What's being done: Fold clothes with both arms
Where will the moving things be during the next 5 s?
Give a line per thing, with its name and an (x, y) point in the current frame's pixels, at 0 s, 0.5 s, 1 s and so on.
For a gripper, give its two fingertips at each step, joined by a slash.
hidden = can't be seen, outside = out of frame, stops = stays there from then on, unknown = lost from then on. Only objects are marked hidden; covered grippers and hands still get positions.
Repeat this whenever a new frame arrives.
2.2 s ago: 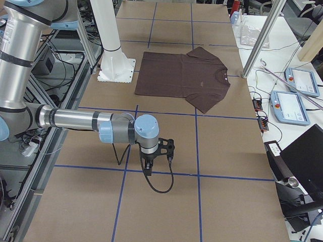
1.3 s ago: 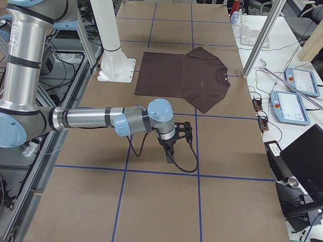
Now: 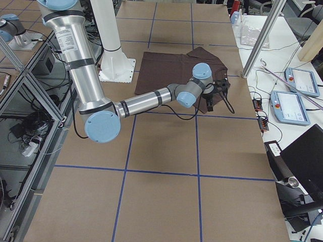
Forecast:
robot's left gripper: outside outside outside outside outside outside outside outside outside outside/(195, 3) (204, 11)/(200, 15)
robot's right gripper: (210, 97)/(211, 110) (208, 100)/(208, 110) (205, 105)/(205, 113) (204, 107)/(204, 114) (204, 108)/(204, 111) (207, 103)/(207, 103) (206, 88)/(206, 88) (204, 84)/(204, 84) (210, 78)/(210, 84) (222, 81)/(224, 91) (226, 103)/(231, 116)

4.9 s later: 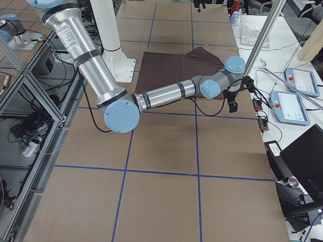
robot's left gripper: (204, 10)/(199, 13) (205, 18)/(203, 21) (207, 25)/(206, 28) (206, 38)/(206, 41) (204, 43)/(204, 46) (201, 45)/(201, 49) (200, 47)/(200, 50) (200, 48)/(200, 49) (201, 48)/(201, 48) (201, 52)/(201, 52) (201, 57)/(201, 57)
robot's right gripper: (226, 98)/(231, 111) (222, 125)/(227, 140) (210, 141)/(215, 158) (206, 141)/(210, 158) stops

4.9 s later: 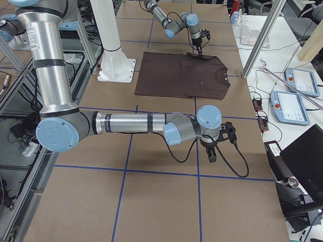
robot's left gripper: (200, 57)/(201, 57) (201, 58)/(201, 58) (197, 48)/(196, 54) (190, 41)/(189, 46) (185, 40)/(183, 45) (173, 42)/(171, 46) (159, 47)/(159, 51) (149, 51)/(150, 54) (147, 51)/(148, 54) (145, 52)/(146, 55) (144, 52)/(145, 55)
robot's right gripper: (206, 141)/(211, 158) (207, 141)/(211, 158) (204, 136)/(208, 153) (191, 116)/(192, 132) (181, 104)/(180, 118) (167, 96)/(164, 109) (155, 90)/(150, 101) (149, 83)/(144, 91) stops

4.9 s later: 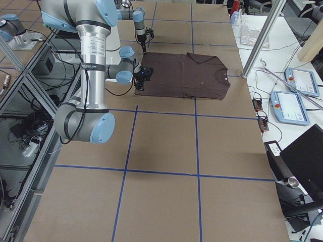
dark brown T-shirt: (183, 76) (183, 76) (183, 76) (183, 76) (183, 76) (183, 76) (183, 76) (183, 76) (181, 74) (175, 71) (170, 68)
robot's left gripper: (145, 52)/(145, 55) (144, 52)/(145, 55) (144, 53)/(145, 55) (144, 54)/(144, 54) (145, 54)/(145, 54) (147, 53)/(147, 53) (148, 53)/(148, 53) (148, 53)/(148, 53) (147, 50)/(147, 50) (140, 31)/(140, 31) (147, 27)/(147, 27)
robot's right gripper: (149, 81)/(144, 90) (149, 81)/(144, 90) (149, 81)/(144, 90) (149, 81)/(143, 90) (145, 83)/(141, 89) (140, 88)/(135, 94) (137, 90)/(133, 95) (136, 92)/(135, 93) (137, 88)/(137, 88) (130, 69)/(130, 69) (137, 63)/(137, 63)

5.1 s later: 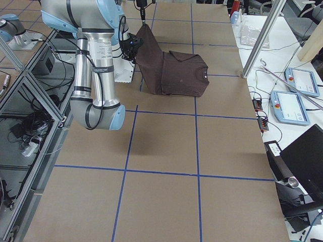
dark brown T-shirt: (170, 68) (177, 70) (182, 71) (183, 72) stops
robot's left gripper: (150, 27)/(150, 27) (172, 29)/(172, 29) (187, 35)/(187, 35) (193, 44)/(193, 44) (197, 49)/(197, 49) (198, 51)/(198, 51) (197, 47)/(197, 50) (187, 39)/(185, 45) (173, 46)/(173, 49) (167, 51)/(167, 53) (167, 53)/(167, 53)
robot's right gripper: (140, 63)/(140, 63) (162, 64)/(162, 65) (180, 72)/(179, 72) (189, 78)/(189, 78) (197, 86)/(197, 86) (198, 91)/(198, 91) (199, 88)/(197, 92) (199, 80)/(196, 89) stops

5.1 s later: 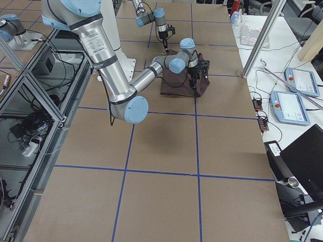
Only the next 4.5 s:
dark brown T-shirt: (184, 74) (184, 74) (184, 74) (184, 74) (184, 74) (184, 74) (185, 72) (190, 69) (199, 66) (207, 63)
robot's left gripper: (167, 53)/(167, 53) (168, 52)/(168, 52) (170, 49)/(170, 52) (172, 52)/(172, 54) (173, 52)/(173, 54) (173, 52)/(173, 54) (177, 50)/(177, 50) (196, 46)/(196, 46) (217, 46)/(217, 46) (220, 42)/(220, 45)

